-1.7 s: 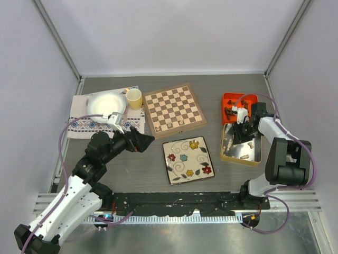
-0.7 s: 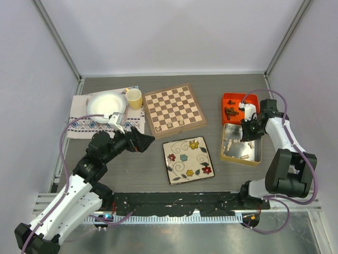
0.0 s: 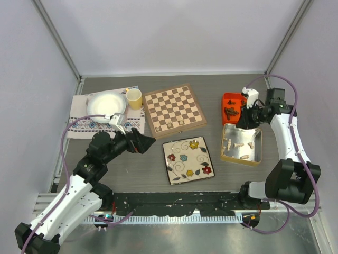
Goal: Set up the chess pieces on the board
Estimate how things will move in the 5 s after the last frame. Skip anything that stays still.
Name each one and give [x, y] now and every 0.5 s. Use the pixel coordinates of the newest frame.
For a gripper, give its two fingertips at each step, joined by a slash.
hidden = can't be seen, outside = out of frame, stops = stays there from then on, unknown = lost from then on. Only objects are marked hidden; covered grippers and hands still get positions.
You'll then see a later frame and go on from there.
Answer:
robot's left gripper: [141, 135]/[154, 138] [141, 136]/[154, 138] [137, 137]/[151, 140] [137, 137]/[151, 140] [137, 137]/[151, 140] [137, 137]/[151, 140] [137, 137]/[151, 140] [137, 137]/[151, 140] [139, 136]/[152, 138] [146, 134]/[158, 136] [148, 134]/[159, 135]
robot's right gripper: [236, 126]/[238, 125] [203, 114]/[204, 113] [197, 109]/[199, 108] [195, 112]/[197, 111] [196, 110]/[197, 110] [195, 112]/[197, 111] [194, 113]/[196, 111] [192, 114]/[198, 110] [199, 110]/[206, 104] [233, 134]/[240, 131] [239, 147]/[243, 140]

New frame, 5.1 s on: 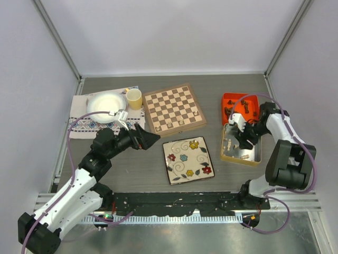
tall light wooden chess piece: [239, 145] hidden hidden hidden [223, 119] [216, 118] hidden hidden [196, 128] [184, 160] [185, 159]
robot's left gripper: [148, 133]/[159, 135] [147, 134]/[158, 135] [146, 134]/[158, 136] [146, 135]/[158, 138] [172, 128]/[185, 133] [202, 121]/[215, 124] [210, 120]/[219, 121] [212, 119]/[214, 119] [193, 132]/[194, 133] [181, 164]/[182, 166] [183, 163]/[184, 164]
robot's right gripper: [240, 148]/[242, 140] [236, 150]/[234, 142] [236, 148]/[234, 144] [235, 139]/[235, 136] [221, 114]/[223, 114] [215, 113]/[216, 115] [213, 113]/[214, 115] [212, 114]/[213, 116] [208, 122]/[213, 120] [199, 158]/[192, 145] [191, 163]/[186, 154]

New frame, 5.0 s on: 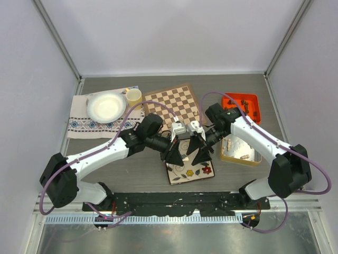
tall light wooden chess piece: [185, 159] [185, 157] [184, 159] [182, 154] [183, 152] [180, 145] [178, 140] [178, 139] [178, 139] [176, 139] hidden
robot's left gripper: [183, 163]/[184, 165] [185, 159]/[185, 161] [172, 142]/[178, 153] [168, 143]/[174, 153] [175, 141]/[179, 151] [168, 127]/[173, 136] [170, 129]/[174, 135] [173, 133]/[175, 137] [173, 136]/[175, 138] [174, 138]/[175, 140] [168, 135]/[169, 136]
robot's right gripper: [192, 164]/[186, 154] [187, 159]/[185, 155] [187, 159]/[186, 156] [186, 154]/[184, 152] [185, 153]/[184, 151] [182, 145]/[181, 143] [180, 140]/[178, 138] [180, 140]/[178, 138] [180, 140]/[178, 138] [179, 140]/[178, 138] [184, 142]/[177, 131]

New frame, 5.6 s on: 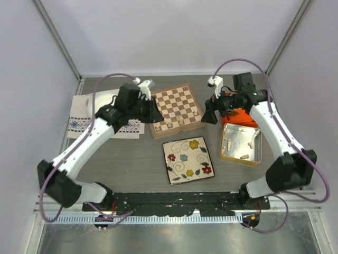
robot's left gripper: [161, 118]/[164, 119] [173, 116]/[175, 117] [176, 120]/[179, 121] stops
robot's right gripper: [202, 120]/[211, 109] [217, 117]/[228, 111] stops

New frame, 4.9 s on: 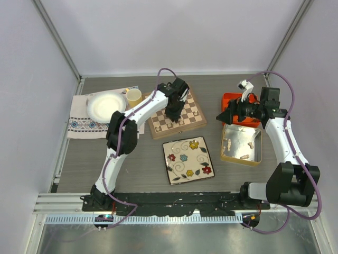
robot's left gripper: [175, 121]/[177, 122] [175, 122]/[177, 122] [174, 122]/[177, 122] [174, 121]/[177, 122] [175, 121]/[177, 122] [175, 121]/[177, 122] [175, 121]/[177, 122] [175, 121]/[177, 122] [174, 121]/[178, 122] [173, 121]/[178, 123] [170, 112]/[181, 115]

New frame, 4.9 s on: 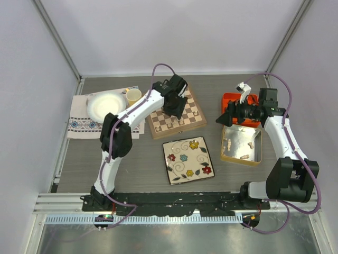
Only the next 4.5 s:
light wooden pawn: [226, 139] [226, 139] [226, 139] [226, 139] [226, 139] [226, 138] [229, 135] [227, 126] [213, 118] [200, 112]
robot's left gripper: [171, 116]/[180, 118] [147, 104]/[166, 111] [126, 128]/[144, 136] [121, 130]/[140, 139] stops
robot's right gripper: [217, 120]/[226, 115] [223, 121]/[234, 115] [228, 141]/[231, 132] [230, 141]/[230, 133] [228, 137]/[228, 129] [225, 136]/[224, 130] [227, 135]/[227, 133] [232, 120]/[233, 118] [204, 115]/[205, 114] [202, 109]/[203, 108]

